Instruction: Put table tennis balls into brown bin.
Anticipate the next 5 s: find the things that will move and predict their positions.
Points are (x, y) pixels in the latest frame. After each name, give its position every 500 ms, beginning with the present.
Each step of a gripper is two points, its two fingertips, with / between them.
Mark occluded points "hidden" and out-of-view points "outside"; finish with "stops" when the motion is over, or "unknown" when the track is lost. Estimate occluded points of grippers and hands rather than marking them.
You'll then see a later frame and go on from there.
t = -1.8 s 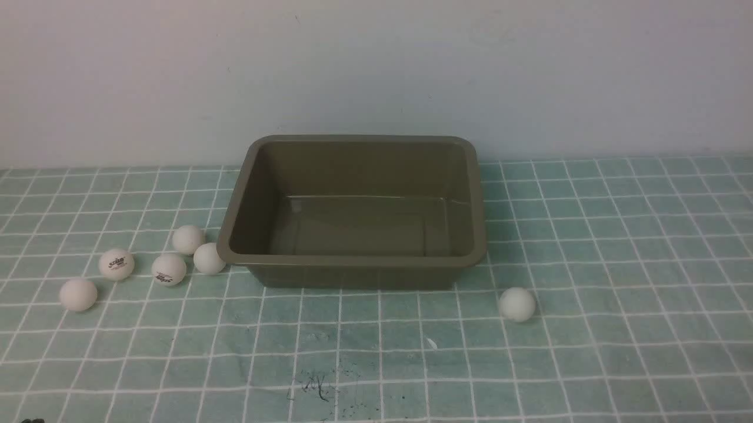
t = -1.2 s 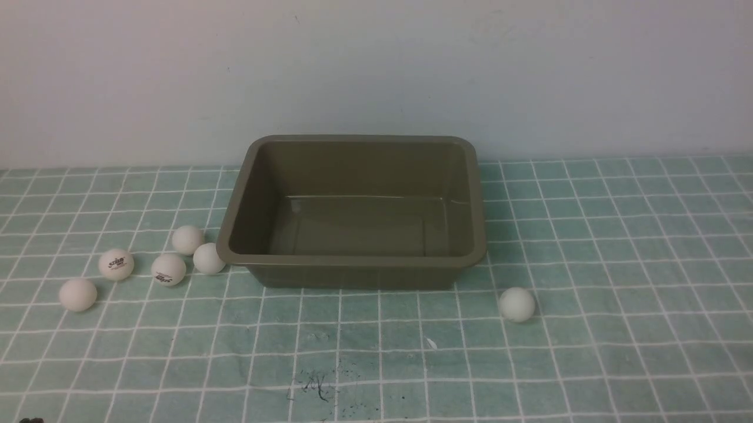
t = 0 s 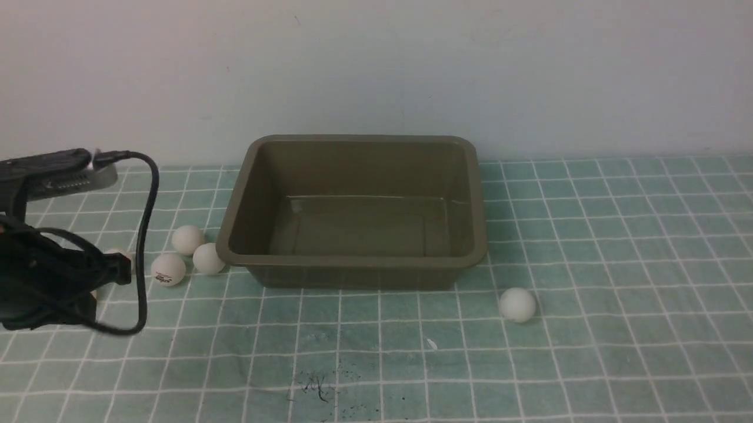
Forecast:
white table tennis ball: hidden (78, 294) (73, 296) (71, 297) hidden (341, 262) (389, 263) (419, 264) (423, 266) (426, 268) (417, 268)
white table tennis ball: (116, 264) (116, 264) (127, 234) (133, 216) hidden (153, 176) hidden hidden hidden (139, 193) hidden
white table tennis ball: (168, 269) (168, 269) (168, 269) (168, 269) (168, 269) (168, 269) (168, 269) (201, 265) (284, 253) (361, 243) (406, 235)
white table tennis ball: (516, 304) (516, 304) (516, 304) (516, 304) (521, 303) (505, 285) (446, 247) (405, 219) (390, 208) (382, 199) (398, 198)
robot's left gripper: (79, 308)/(81, 308) (49, 255)/(58, 253) (55, 279)/(101, 275) (84, 247)/(115, 245) (254, 197)/(298, 200) (159, 192)/(163, 191) (148, 262)/(171, 263) (138, 268)/(162, 272) (253, 175)/(277, 178) (178, 179)/(198, 181) (169, 222)/(198, 223)
robot's right gripper: outside (737, 316)/(737, 316) (725, 301)/(726, 301) (649, 260)/(650, 260) (510, 280)/(545, 269) (509, 304)/(536, 296) (419, 164)/(453, 158) (444, 68)/(485, 57) (642, 74)/(643, 73) (690, 139)/(690, 139) (690, 130)/(690, 130)

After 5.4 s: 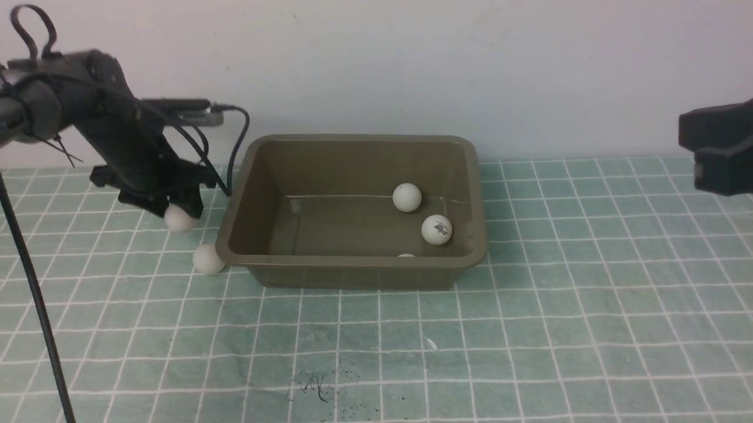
white table tennis ball: (406, 268) (380, 262) (374, 261) (391, 262) (397, 262) (391, 262) stops
white table tennis ball: hidden (139, 193) hidden hidden (139, 193) (139, 193) (139, 193) (142, 187) (223, 161) (347, 224) (367, 220)
white table tennis ball: (180, 216) (307, 235) (344, 249) (350, 242) (355, 240) (354, 241) (345, 245) (338, 249) stops
white table tennis ball: (209, 258) (209, 258) (209, 258) (209, 258) hidden (330, 235) (350, 238) (368, 242) stops
white table tennis ball: (407, 197) (398, 200) stops
robot's left gripper: (172, 208)/(198, 210) (265, 182)/(299, 191) (181, 231)/(186, 231) (182, 260)/(210, 263) (223, 152)/(247, 153) (206, 153)/(232, 158) (127, 161)/(149, 161) (131, 191)/(157, 192) (274, 153)/(298, 155) (330, 120)/(339, 122) (248, 25)/(248, 25)
robot's right gripper: (690, 126)/(690, 126) (688, 122)/(688, 122) (689, 121)/(689, 121) (690, 114)/(690, 114) (689, 103)/(689, 103) (686, 99)/(686, 99) (686, 99)/(686, 99) (701, 93)/(701, 93) outside outside outside

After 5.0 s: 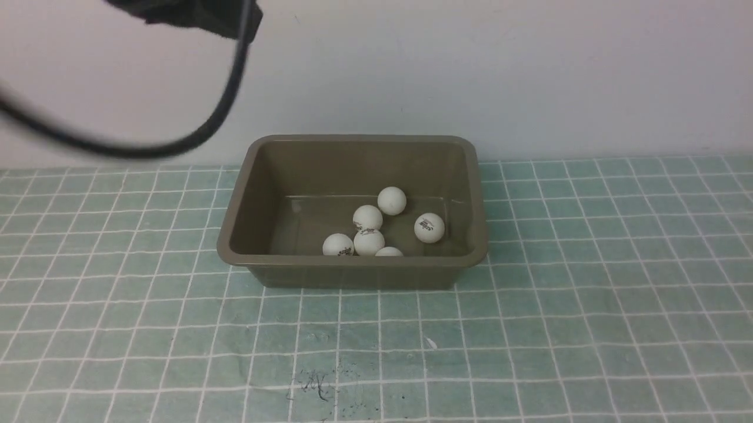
robot's left gripper: (248, 25)/(248, 25) (158, 176)/(158, 176) outside outside stops

